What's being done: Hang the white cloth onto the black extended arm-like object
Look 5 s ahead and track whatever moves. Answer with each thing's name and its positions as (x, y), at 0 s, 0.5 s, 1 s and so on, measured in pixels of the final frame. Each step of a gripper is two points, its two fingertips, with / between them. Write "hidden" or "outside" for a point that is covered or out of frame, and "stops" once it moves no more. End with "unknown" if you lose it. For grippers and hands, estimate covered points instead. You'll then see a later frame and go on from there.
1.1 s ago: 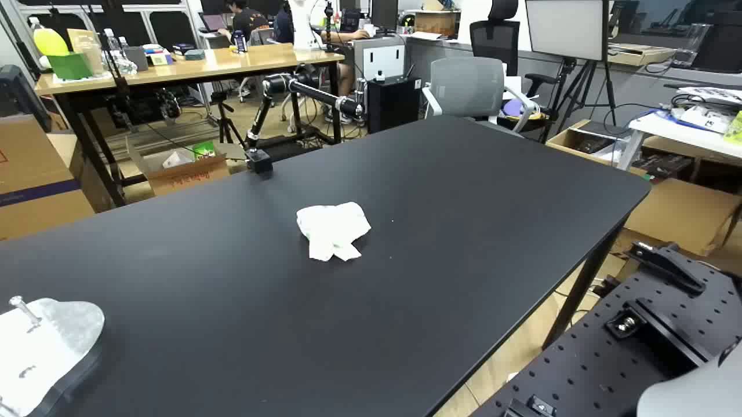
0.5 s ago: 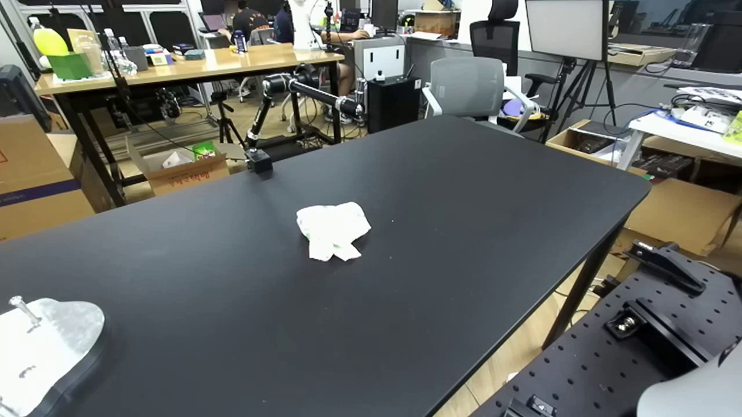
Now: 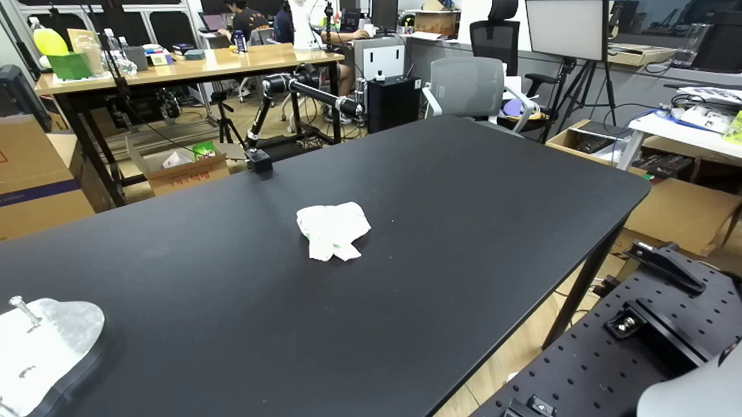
gripper: outside outside (384, 45)/(351, 64) (377, 60)/(346, 80) (361, 92)/(330, 114) (340, 134)/(308, 157) (340, 143)/(308, 167) (343, 175)/(315, 202) (338, 188)/(312, 217) (323, 197)/(296, 225) (322, 213)/(307, 228)

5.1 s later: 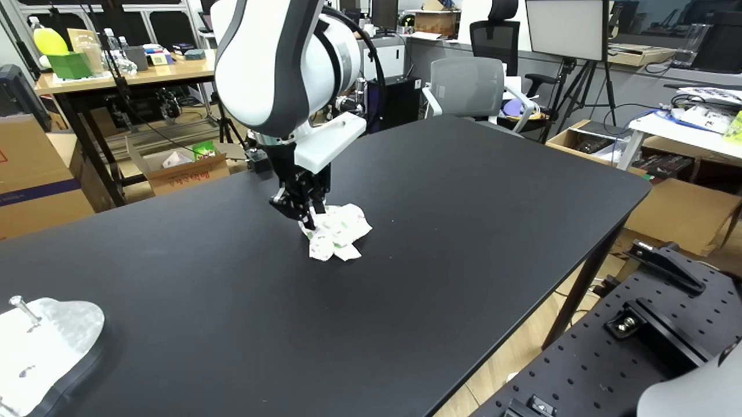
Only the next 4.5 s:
white cloth: (335, 231) (336, 183) (338, 136) (344, 89) (368, 51) (364, 67) (359, 82) stops
gripper: (320, 216)/(310, 227) (311, 210)/(310, 211) (304, 151)/(302, 152) (330, 46)/(328, 47) (354, 7)/(352, 7) (353, 18)/(351, 18) (352, 56)/(349, 57) (349, 69)/(344, 70) (347, 46)/(319, 52) (349, 38)/(308, 46)

